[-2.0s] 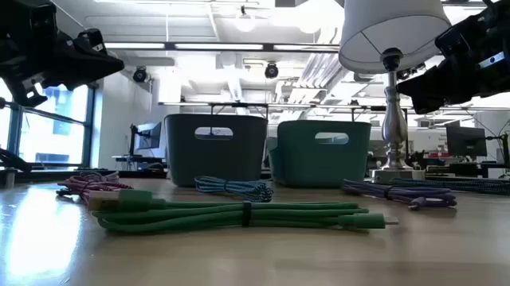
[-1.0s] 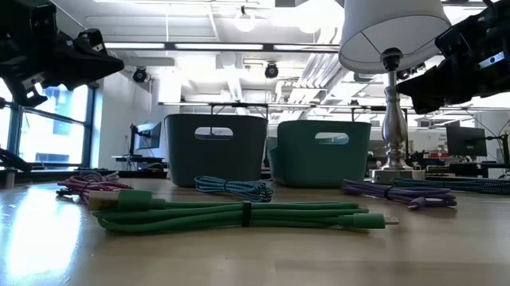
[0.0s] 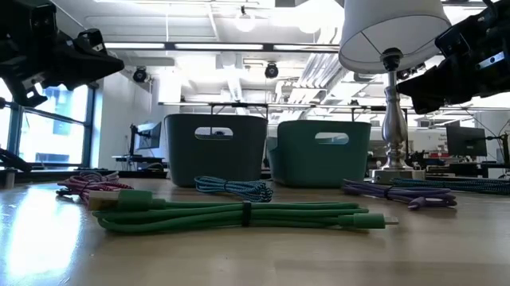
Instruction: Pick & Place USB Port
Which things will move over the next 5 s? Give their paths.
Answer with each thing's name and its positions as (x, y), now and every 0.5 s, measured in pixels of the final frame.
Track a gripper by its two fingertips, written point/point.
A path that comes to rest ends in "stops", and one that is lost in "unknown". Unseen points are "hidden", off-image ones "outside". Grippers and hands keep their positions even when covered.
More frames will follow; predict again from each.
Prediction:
robot's right gripper: (397, 88)/(397, 89) (397, 88)/(397, 89) (397, 88)/(397, 89) (397, 88)/(397, 89) (397, 87)/(396, 88) (397, 88)/(397, 88) (397, 88)/(397, 88) (399, 14)/(399, 14) (369, 23)/(369, 23) (369, 44)/(365, 47) (404, 78)/(400, 86)

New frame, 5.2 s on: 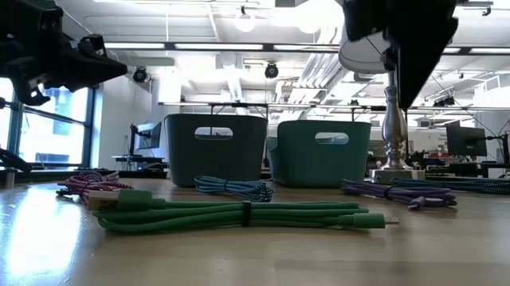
purple USB cable: (400, 194) (400, 194) (400, 194) (398, 193) (396, 192) (378, 175) (348, 149) (321, 94) (302, 53) (310, 76) hidden
robot's left gripper: (125, 72)/(125, 72) (127, 67)/(119, 70) (122, 62)/(113, 64) (118, 56)/(106, 58) (117, 56)/(106, 58) (117, 57)/(106, 58) (118, 57)/(107, 59) (118, 57)/(107, 59) (125, 63)/(116, 65) (132, 71)/(126, 73) (131, 72)/(125, 74)
robot's right gripper: (404, 104)/(403, 110) (386, 140)/(387, 141) (385, 171)/(393, 167) (392, 184)/(400, 179) (389, 213)/(399, 210) (384, 211)/(384, 211) (363, 190)/(363, 189) (321, 93)/(321, 93) (303, 49)/(303, 49) (311, 79)/(312, 78) (317, 93)/(321, 90)

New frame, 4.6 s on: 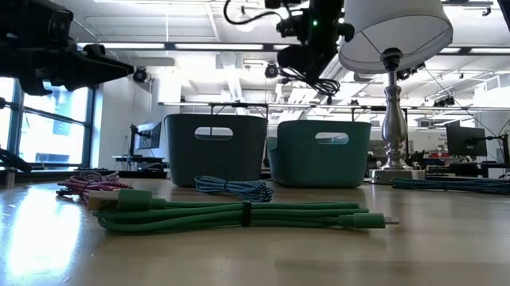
robot's left gripper: (132, 72)/(126, 74) (131, 72)/(125, 75) (131, 73)/(124, 75) (131, 72)/(125, 75) (129, 70)/(122, 73) (127, 68)/(119, 71) (123, 68)/(114, 68) (122, 68)/(112, 67) (123, 77)/(113, 78) (124, 74)/(114, 75) (122, 52)/(112, 52)
robot's right gripper: (313, 82)/(314, 82) (317, 94)/(321, 91) (323, 94)/(327, 91) (383, 59)/(384, 63) (449, 88)/(449, 88) outside outside outside outside outside (470, 208)/(471, 208)

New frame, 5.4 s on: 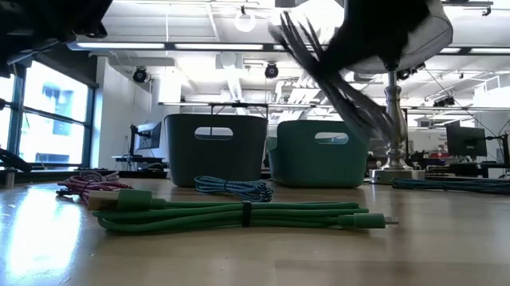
gray braided USB cable: (333, 83) (273, 56) (232, 35) (220, 22) (208, 13) (204, 22) (205, 23) (205, 26) (206, 28) (207, 29) (205, 35)
robot's left gripper: outside (126, 6)/(120, 4) (127, 8)/(118, 6) outside outside outside outside outside outside outside outside
robot's right gripper: (313, 71)/(313, 72) (253, 55)/(253, 55) (221, 23)/(221, 23) outside outside outside (194, 1)/(195, 1) (196, 5)/(196, 5) (196, 10)/(196, 10) (196, 11)/(197, 11) (199, 17)/(199, 17)

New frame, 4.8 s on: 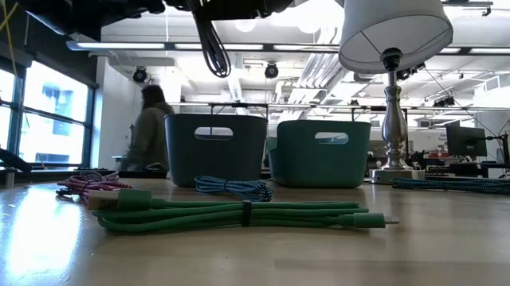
gray braided USB cable: (208, 32) (202, 40) (204, 51) (207, 63) (210, 75) (204, 110) hidden hidden hidden hidden hidden
robot's left gripper: outside outside outside (187, 26)/(186, 27) (218, 48)/(217, 47) (213, 71)/(211, 69) (214, 35)/(209, 29) outside outside outside outside
robot's right gripper: (198, 15)/(198, 15) (198, 14)/(199, 14) (225, 26)/(232, 19) outside outside outside outside outside (400, 39)/(400, 40) (429, 99)/(431, 94) (450, 151)/(452, 146)

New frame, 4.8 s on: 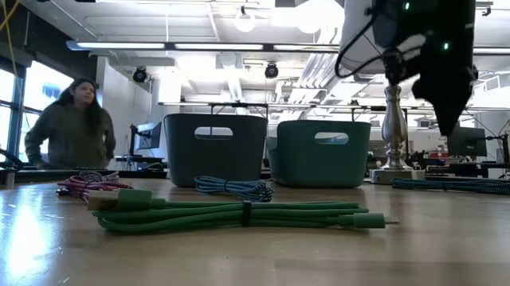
robot's right gripper: (447, 136)/(449, 131) (453, 164)/(456, 158) (447, 169)/(451, 166) (445, 171)/(453, 169) (464, 170)/(464, 170) (457, 168)/(454, 164) (470, 180)/(465, 175) (468, 182)/(464, 177) (472, 185)/(468, 180) (474, 194)/(472, 190) (484, 190)/(484, 189)

